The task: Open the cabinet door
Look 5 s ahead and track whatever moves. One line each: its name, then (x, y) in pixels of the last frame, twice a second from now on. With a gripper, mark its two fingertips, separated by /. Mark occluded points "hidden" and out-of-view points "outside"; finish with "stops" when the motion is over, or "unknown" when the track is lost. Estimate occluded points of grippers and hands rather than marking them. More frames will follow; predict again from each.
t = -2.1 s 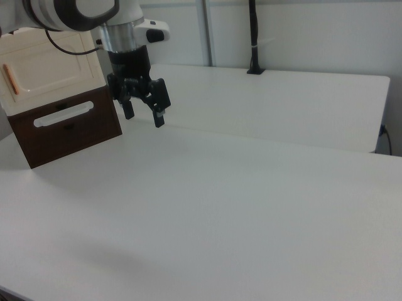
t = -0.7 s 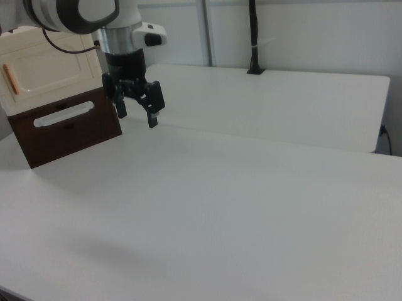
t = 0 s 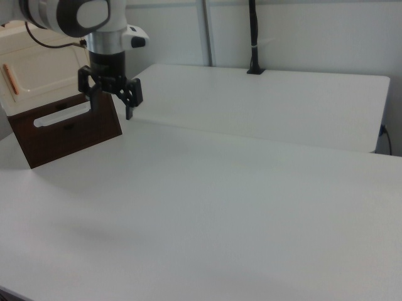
gripper: (129, 119)/(97, 110) (93, 91)/(60, 90) (64, 89)/(33, 95) (52, 76)/(23, 84) (42, 76)/(13, 84) (25, 80)/outside (17, 81)/outside (18, 82)/(4, 86) (17, 82)/(8, 85) stops

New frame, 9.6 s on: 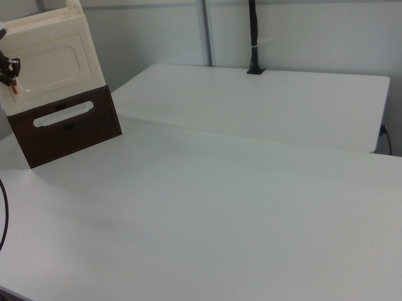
cream cabinet door with orange handle: (47, 67) (47, 68) (50, 70) (54, 71) (60, 72) (65, 72) stops
gripper: (13, 83)/(7, 84) (13, 84)/(8, 85) (16, 87)/(10, 88) (27, 96)/(23, 96) (64, 106)/(49, 107) (88, 119)/(59, 119) (119, 124)/(90, 121) (151, 125)/(122, 118) (163, 123)/(137, 117) stops

